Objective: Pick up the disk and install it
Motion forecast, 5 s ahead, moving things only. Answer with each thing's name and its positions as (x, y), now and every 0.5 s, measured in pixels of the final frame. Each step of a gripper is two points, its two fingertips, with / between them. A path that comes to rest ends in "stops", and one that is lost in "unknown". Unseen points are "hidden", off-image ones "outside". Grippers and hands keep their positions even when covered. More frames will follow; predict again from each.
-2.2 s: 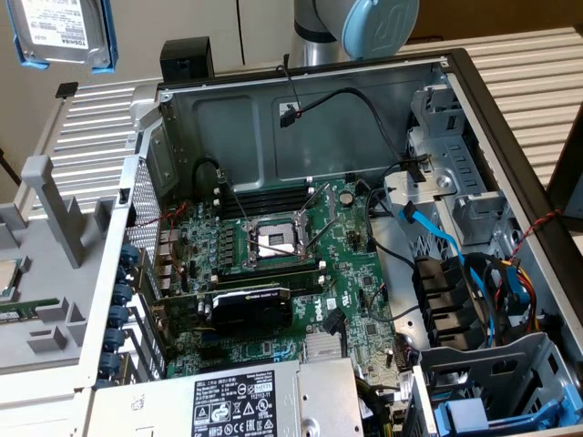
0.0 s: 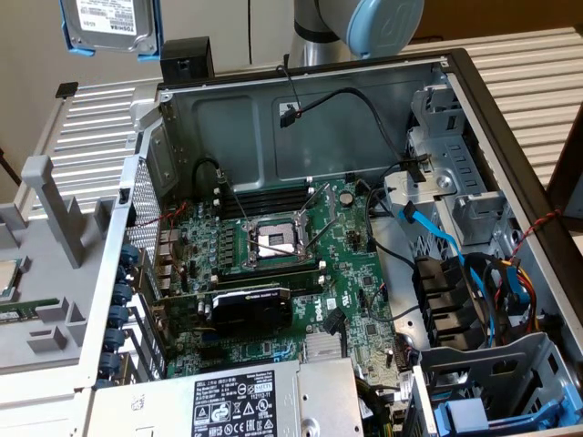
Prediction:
hard disk in blue caddy: (110, 20) (122, 18) (135, 17) (148, 16) (156, 17) (159, 17) (159, 17) (159, 17) (171, 18) (184, 18) (196, 18)

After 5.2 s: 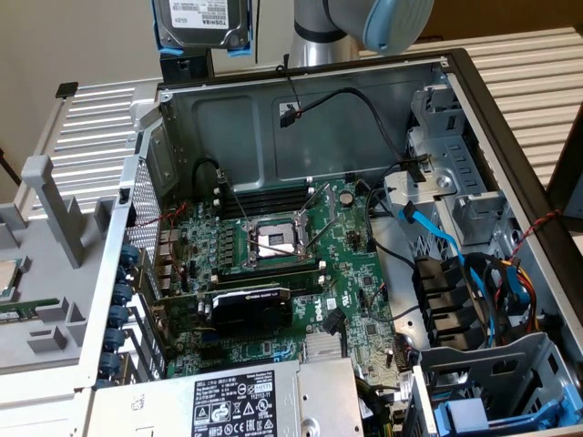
hard disk in blue caddy: (201, 18) (217, 18) (227, 21) (237, 25) (247, 29) (255, 34) (263, 39) (271, 44) (281, 48) (291, 53) (300, 55)

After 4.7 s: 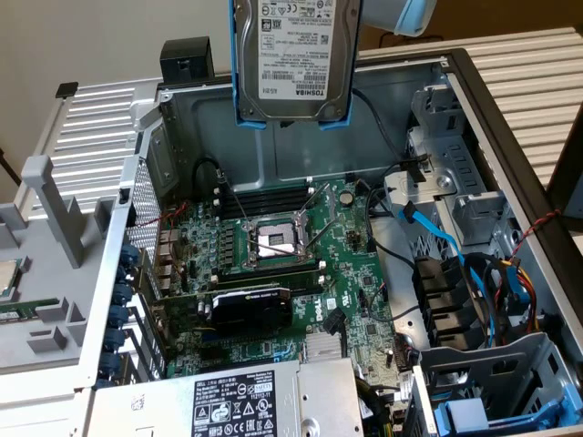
hard disk in blue caddy: (295, 55) (305, 56) (318, 54) (333, 45) (353, 41) (373, 37) (394, 34) (418, 30) (433, 28) (442, 28) (451, 29)

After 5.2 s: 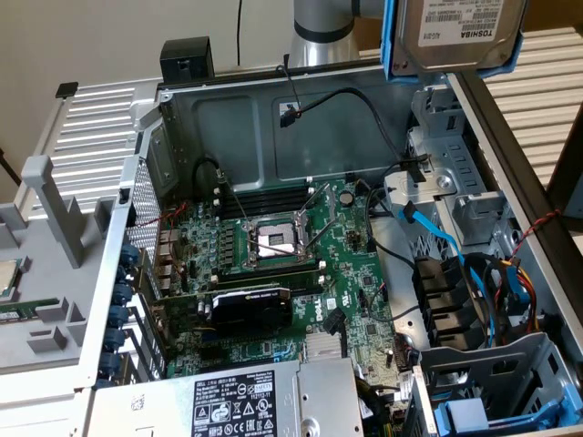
hard disk in blue caddy: (455, 30) (467, 35) (479, 40) (489, 44) (495, 47) (500, 49) (504, 51) (504, 51) (504, 51) (506, 52) (510, 56)

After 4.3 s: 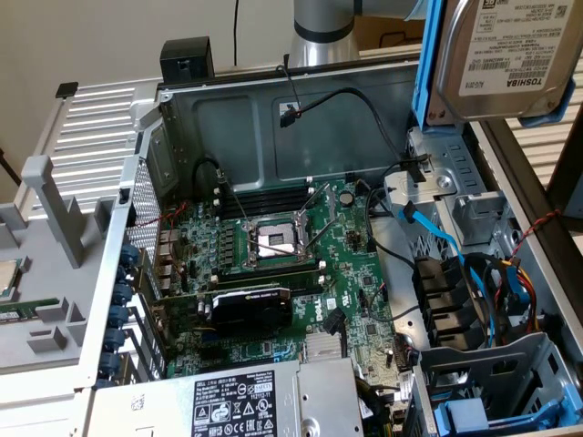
hard disk in blue caddy: (504, 51) (508, 55) (513, 58) (517, 62) (523, 68) (527, 73) (527, 74) (529, 83) (534, 99) (539, 118) (544, 141)

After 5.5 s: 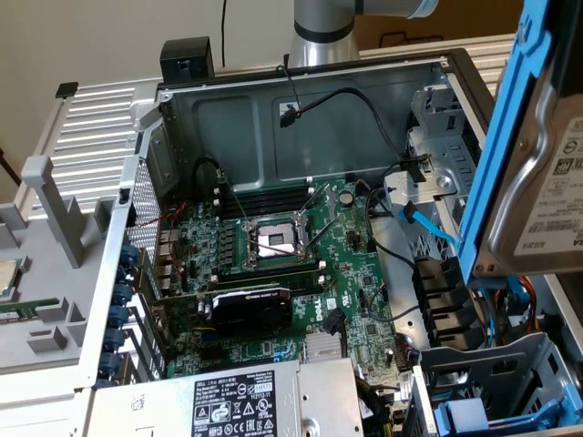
hard disk in blue caddy: (548, 164) (552, 192) (554, 220) (555, 245) (554, 262) (550, 273) (544, 282) (538, 279) (532, 269) (531, 272) (529, 274)
black robot gripper: outside outside outside outside outside (567, 193)/(581, 228) (562, 208)/(580, 242) (553, 209)/(572, 243) (542, 200)/(561, 233) (539, 204)/(558, 236) (537, 208)/(556, 240)

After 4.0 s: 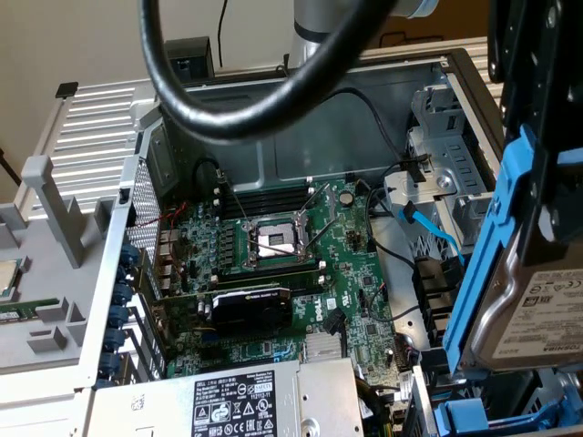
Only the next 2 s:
black robot gripper: (542, 200)/(561, 233) (539, 204)/(558, 236) (537, 208)/(556, 240) (534, 211)/(553, 243) (531, 215)/(550, 247)

